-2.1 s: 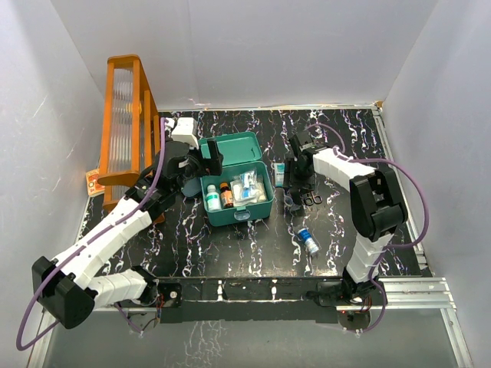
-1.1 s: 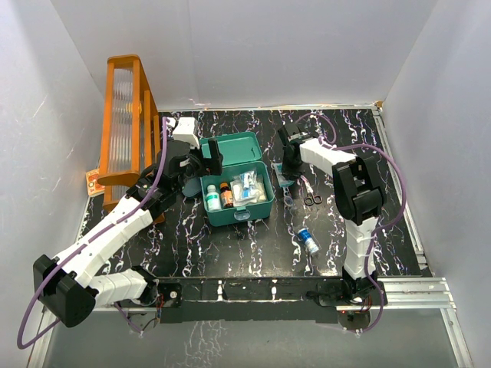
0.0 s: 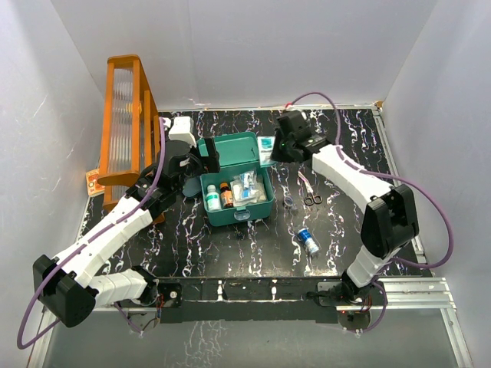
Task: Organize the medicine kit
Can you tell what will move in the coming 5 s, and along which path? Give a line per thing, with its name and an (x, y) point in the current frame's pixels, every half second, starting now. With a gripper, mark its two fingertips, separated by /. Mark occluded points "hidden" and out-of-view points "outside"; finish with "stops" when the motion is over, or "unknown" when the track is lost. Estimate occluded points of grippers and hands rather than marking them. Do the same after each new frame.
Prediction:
green medicine box: (236, 179) (236, 179) (236, 179) (236, 179) (236, 179) (236, 179) (236, 179) (236, 179) (236, 179) (236, 179) (243, 171)
white and teal packet: (267, 151) (243, 167) (248, 177) (249, 182) (250, 184) (249, 183) (251, 183) (251, 184) (252, 184) (252, 184) (258, 176)
white bottle with green label: (213, 198) (213, 198) (213, 198) (213, 198) (213, 198) (213, 198) (213, 198) (213, 198) (213, 198) (213, 198) (220, 187)
brown bottle with orange cap: (226, 195) (226, 195) (226, 195) (226, 195) (226, 195) (226, 195) (226, 195) (226, 195) (226, 195) (226, 195) (233, 186)
robot's left gripper: (188, 154)/(218, 153) (187, 154)/(217, 152) (187, 154)/(217, 152) (186, 155)/(215, 152) (185, 156)/(215, 153) (185, 156)/(215, 153) (182, 168)/(211, 164) (187, 183)/(214, 181) (195, 190)/(221, 190) (204, 194)/(223, 195) (212, 188)/(229, 189)
robot's right gripper: (272, 157)/(273, 157) (251, 173)/(252, 173) (256, 182)/(258, 182) (258, 186)/(259, 186) (258, 187)/(261, 187) (253, 178)/(261, 178) (243, 186)/(252, 185) (245, 184)/(257, 183) (242, 164)/(258, 165) (262, 166)/(276, 169) (265, 177)/(278, 180)

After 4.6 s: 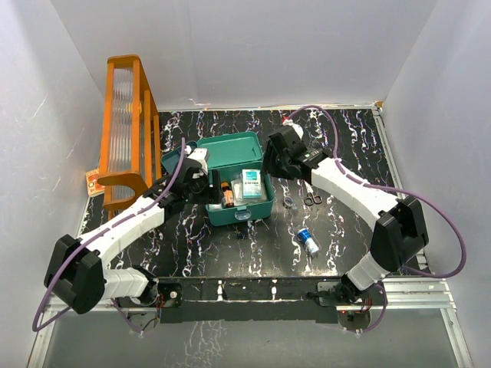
green medicine box: (236, 179) (245, 168) (255, 157) (259, 150) stops
white and teal packet: (252, 184) (260, 173) (269, 162) (273, 156) stops
blue divided tray: (189, 170) (190, 169) (191, 168) (192, 168) (192, 168) (192, 168) (192, 168) (193, 175) (199, 193) (205, 209) (212, 210)
white bottle with green label: (213, 198) (223, 184) (232, 169) (236, 162) stops
brown bottle with orange cap: (226, 195) (236, 182) (245, 169) (249, 162) stops
robot's left gripper: (205, 193)/(223, 195) (215, 184)/(232, 185) (226, 166)/(242, 167) (228, 152)/(248, 153) (203, 144)/(221, 142) (187, 172)/(203, 169) (192, 181)/(200, 180) (195, 188)/(201, 187) (205, 210)/(211, 210) (206, 229)/(213, 230) (214, 230)/(219, 231)
robot's right gripper: (263, 170)/(277, 173) (267, 175)/(279, 179) (274, 163)/(286, 168) (278, 145)/(290, 150) (289, 131)/(304, 139) (295, 138)/(309, 147) (296, 141)/(310, 150) (299, 152)/(313, 161) (304, 176)/(318, 185) (306, 207)/(319, 215) (307, 210)/(321, 218)

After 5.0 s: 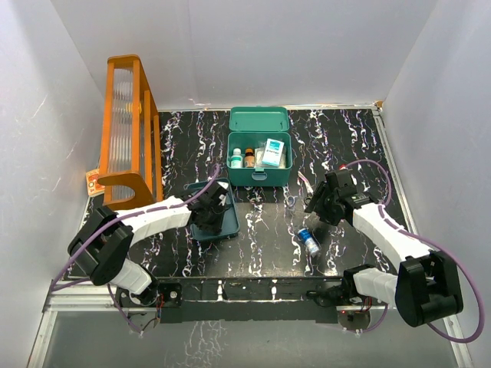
blue and white bandage roll: (308, 241) (305, 243) (306, 248) (309, 253) (309, 254) (305, 254) (288, 251) (251, 235) (202, 212) stops
robot's left gripper: (214, 230)/(219, 231) (209, 212)/(224, 216) (204, 190)/(223, 194) (202, 186)/(222, 190) (202, 187)/(222, 191) (200, 189)/(220, 193) (198, 188)/(219, 192) (184, 184)/(207, 186) (159, 180)/(183, 176) (163, 186)/(186, 182) (191, 202)/(199, 202)
robot's right gripper: (307, 210)/(320, 218) (300, 223)/(314, 232) (295, 238)/(309, 244) (300, 236)/(317, 243) (309, 244)/(318, 249) (303, 249)/(313, 253) (291, 244)/(296, 246) (247, 227)/(251, 229) (202, 210)/(207, 212) (200, 203)/(210, 207) (243, 206)/(251, 210)

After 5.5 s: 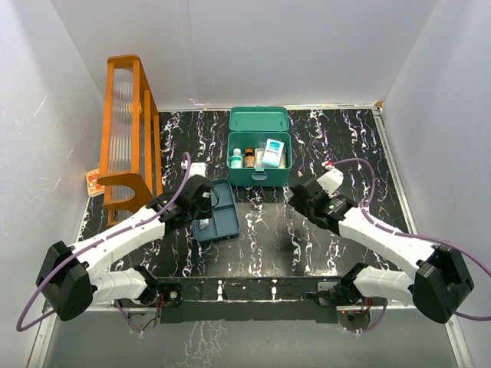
small clear tape roll: (291, 202) (291, 202) (290, 203) (290, 204) (288, 203) hidden hidden hidden hidden hidden (229, 220)
robot's left gripper: (201, 207)/(209, 207) (201, 205)/(212, 205) (198, 204)/(213, 204) (197, 204)/(213, 204) (197, 204)/(213, 204) (197, 205)/(213, 205) (196, 206)/(212, 206) (195, 205)/(211, 205) (183, 203)/(200, 201) stops
robot's right gripper: (294, 199)/(303, 204) (294, 203)/(305, 208) (293, 202)/(302, 205) (293, 200)/(296, 201) (291, 198)/(294, 199) (287, 199)/(290, 200) (286, 200)/(293, 201) (288, 202)/(291, 202) (241, 214)/(245, 213) (225, 218)/(231, 216) (227, 214)/(234, 213)

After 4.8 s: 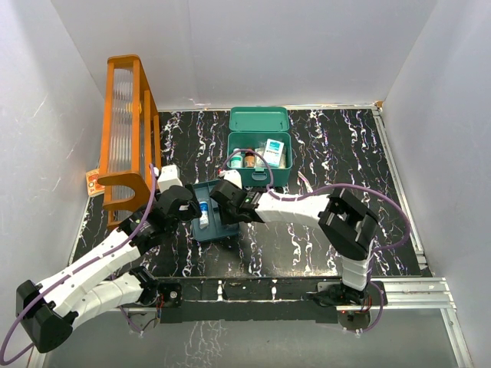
robot's left gripper: (180, 205)/(197, 202) (193, 206)/(207, 205) (196, 206)/(210, 206) (197, 206)/(209, 206) (194, 206)/(206, 206) (189, 206)/(201, 204) (187, 205)/(200, 203) (186, 206)/(200, 204) stops
robot's right gripper: (224, 218)/(233, 216) (230, 218)/(235, 218) (229, 227)/(234, 227) (226, 222)/(232, 221) (225, 220)/(230, 219) (225, 222)/(230, 221) (220, 207)/(233, 206) (288, 194)/(300, 198) (312, 193)/(327, 198) (303, 183)/(316, 185) (307, 183)/(311, 183)

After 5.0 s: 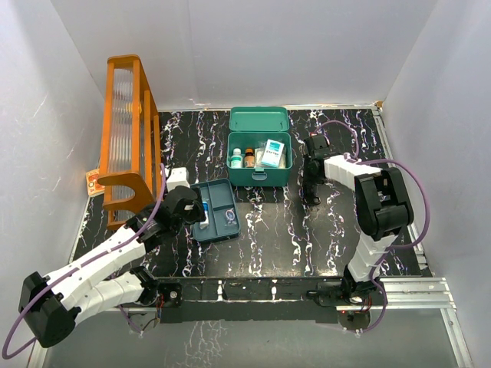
black-handled scissors: (310, 191) (308, 201) (307, 204) (307, 204) (306, 205) (303, 208) (301, 211) (298, 215) (298, 215) (298, 217) (292, 228)
robot's left gripper: (186, 209)/(202, 207) (188, 209)/(204, 208) (190, 209)/(206, 208) (190, 209)/(206, 208) (189, 208)/(205, 207) (189, 208)/(205, 206) (192, 208)/(209, 207) (224, 210)/(240, 214) (241, 218)/(255, 224) (243, 223)/(260, 229) (253, 228)/(270, 237)
robot's right gripper: (307, 183)/(311, 183) (309, 193)/(312, 194) (305, 200)/(313, 201) (306, 202)/(315, 204) (305, 195)/(316, 197) (305, 186)/(313, 187) (306, 190)/(309, 191) (304, 196)/(310, 197) (303, 198)/(311, 200) (306, 197)/(309, 198) (298, 205)/(301, 206)

